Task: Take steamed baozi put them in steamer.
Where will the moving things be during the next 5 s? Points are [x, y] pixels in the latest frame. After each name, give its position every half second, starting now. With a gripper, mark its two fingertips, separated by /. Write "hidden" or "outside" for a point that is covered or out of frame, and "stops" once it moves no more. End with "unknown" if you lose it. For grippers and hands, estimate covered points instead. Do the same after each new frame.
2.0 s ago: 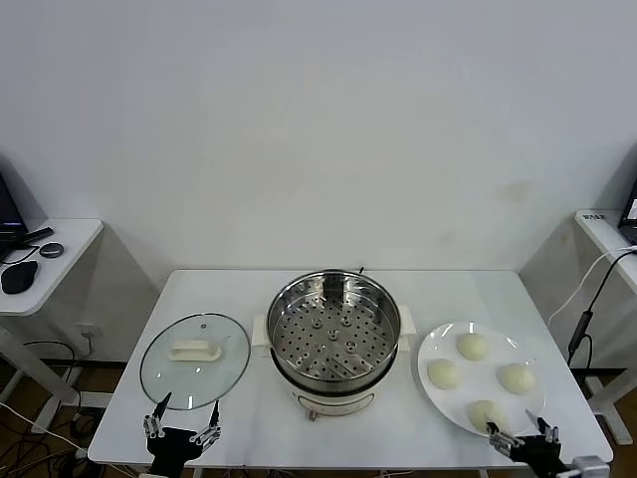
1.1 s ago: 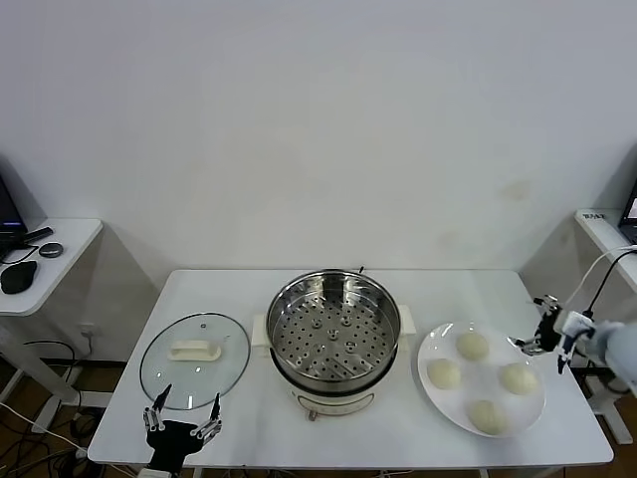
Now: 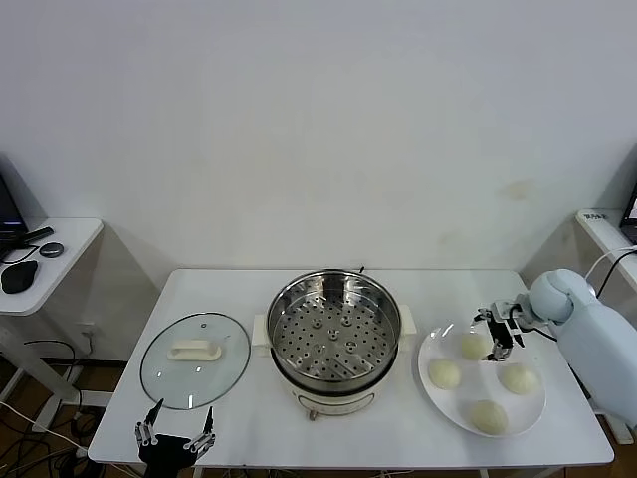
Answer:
white baozi: [473, 347] [473, 347] [473, 346] [473, 338] [443, 295] [381, 255] [333, 269] [332, 288] [328, 296] stops
robot's left gripper: [162, 398]/[210, 406] [165, 400]/[212, 408] [165, 400]/[212, 408] [170, 398]/[217, 407] [171, 389]/[218, 397] [163, 385]/[211, 392] [161, 388]/[209, 395] [164, 393]/[211, 399] [163, 395]/[210, 401] [165, 395]/[212, 402] [169, 392]/[216, 399]
robot's right gripper: [471, 326]/[481, 359] [470, 332]/[481, 364] [471, 335]/[480, 362] [472, 330]/[478, 350] [433, 270]/[439, 290] [342, 237]/[358, 257] [324, 272]/[348, 280] [322, 292]/[346, 296] [315, 294]/[338, 297] [311, 295]/[345, 302] [325, 256]/[360, 275]

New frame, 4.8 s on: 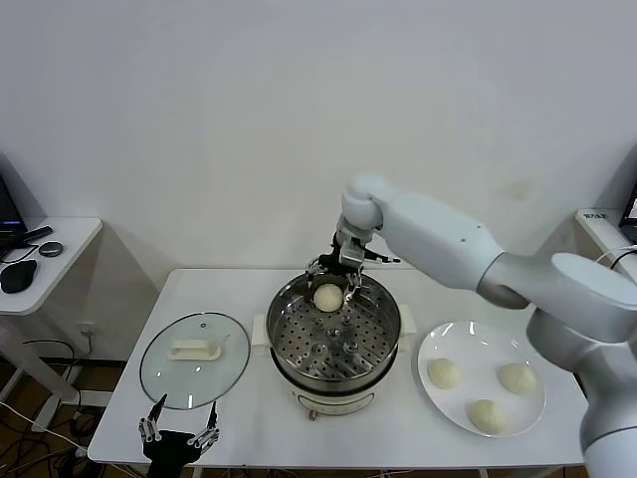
white baozi: [444, 373] [444, 373] [444, 373] [444, 373] [444, 373] [444, 373] [443, 373] [447, 360] [437, 321] [397, 293] [349, 311]
robot's left gripper: [166, 395]/[213, 402] [176, 388]/[223, 396] [176, 387]/[222, 395] [177, 392]/[222, 400] [178, 397]/[223, 405] [181, 399]/[225, 406] [181, 399]/[225, 407] [183, 399]/[227, 407] [182, 389]/[227, 396] [179, 381]/[225, 389] [178, 372]/[225, 378]
robot's right gripper: [311, 280]/[346, 292] [376, 241]/[403, 273] [444, 293]/[457, 329] [458, 338]/[467, 373] [447, 354]/[456, 389] [441, 357]/[449, 391] [439, 359]/[445, 389] [444, 355]/[448, 374] [436, 307]/[440, 326] [367, 273]/[372, 293] [312, 299]/[317, 319]

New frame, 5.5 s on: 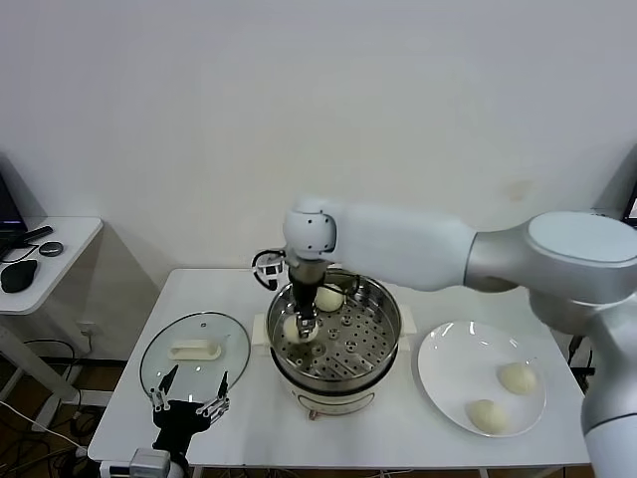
white baozi: [488, 416] [488, 416] [488, 416] [488, 416] [488, 416] [488, 416] [488, 416] [488, 416] [487, 410] [466, 364] [411, 280]
robot's left gripper: [177, 365]/[224, 372] [177, 362]/[225, 368] [181, 362]/[228, 368] [177, 378]/[223, 384] [177, 396]/[222, 402] [179, 400]/[223, 407] [178, 404]/[222, 410] [179, 402]/[223, 409] [180, 401]/[224, 407] [180, 393]/[224, 399] [174, 382]/[220, 388]
robot's right gripper: [297, 325]/[301, 345] [293, 323]/[299, 355] [349, 268]/[359, 305] [449, 298]/[461, 337] [474, 360]/[491, 397] [481, 384]/[499, 422] [479, 396]/[497, 433] [479, 403]/[494, 433] [483, 405]/[492, 423] [467, 357]/[474, 374] [392, 271]/[400, 287]

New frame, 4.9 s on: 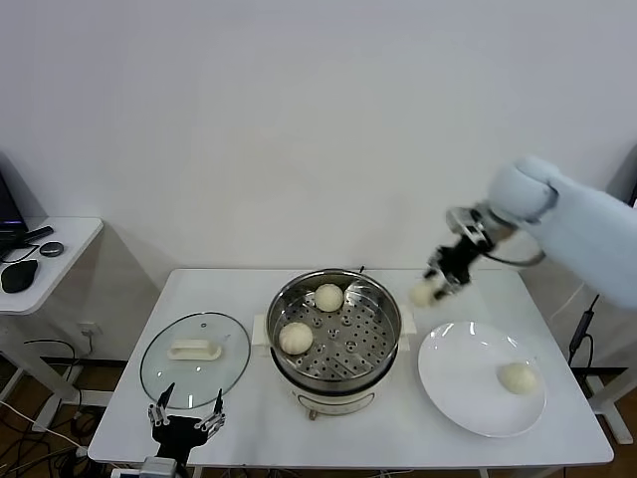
white baozi: [426, 293] [372, 295] [341, 324] [337, 356] stops
robot's left gripper: [174, 384]/[219, 389] [176, 380]/[222, 385] [176, 378]/[222, 383] [178, 376]/[224, 381] [176, 375]/[223, 380] [178, 372]/[225, 377] [185, 376]/[230, 380] [185, 384]/[230, 387] [187, 388]/[230, 390] stops
robot's right gripper: [411, 281]/[418, 297] [349, 282]/[365, 293] [332, 331]/[351, 333] [325, 368]/[344, 366] [317, 364]/[350, 361] [331, 303]/[373, 317] [437, 282]/[457, 319] [495, 330]/[506, 365] [509, 350]/[519, 384] [507, 356]/[519, 389] [509, 362]/[523, 395]

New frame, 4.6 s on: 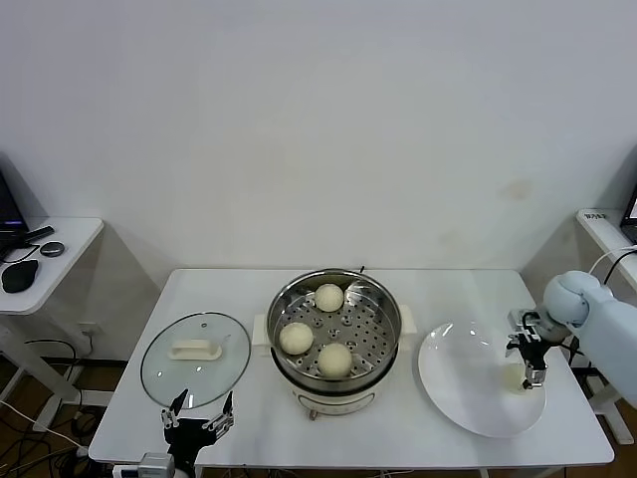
white baozi: [518, 378] [518, 378] [518, 378] [520, 367] [458, 340] [397, 313] [361, 301] [363, 311] [364, 321] stops
robot's left gripper: [187, 389]/[230, 391] [188, 391]/[230, 393] [187, 392]/[230, 394] [187, 389]/[230, 392] [185, 379]/[229, 383] [185, 371]/[230, 375] [184, 368]/[229, 372] [185, 368]/[229, 372] [185, 368]/[229, 372] [179, 364]/[225, 366] [168, 360]/[215, 360]
robot's right gripper: [506, 357]/[519, 390] [510, 363]/[524, 396] [511, 369]/[523, 396] [511, 359]/[518, 378] [437, 287]/[444, 306] [375, 282]/[382, 301] [361, 303]/[366, 321] [361, 311]/[365, 330] [361, 303]/[368, 334] [367, 262]/[366, 298] [407, 232]/[386, 261]

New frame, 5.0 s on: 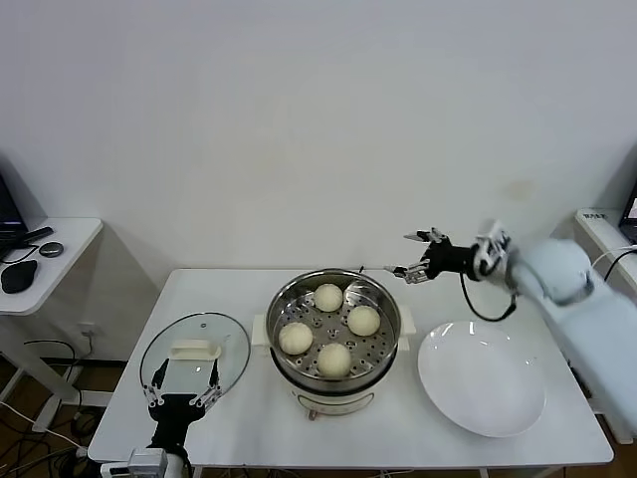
glass lid with cream handle: [195, 361] [195, 361] [195, 361] [195, 361] [195, 361] [195, 360] [195, 360] [196, 360] [188, 357] [170, 357] [152, 353]
robot's left gripper: [168, 360]/[215, 360] [139, 339]/[187, 346] [173, 328]/[191, 350] [180, 329]/[189, 350] [178, 329]/[183, 351] [180, 325]/[186, 347] [181, 316]/[188, 338] [180, 316]/[187, 337] [178, 324]/[182, 333] [164, 325]/[166, 327] [130, 321]/[132, 324]
robot's right gripper: [407, 232]/[386, 261] [493, 270]/[458, 275] [520, 321]/[482, 318] [524, 338]/[486, 333] [524, 344]/[487, 338] [526, 348]/[488, 341] [524, 349]/[487, 342] [524, 353]/[487, 345] stops

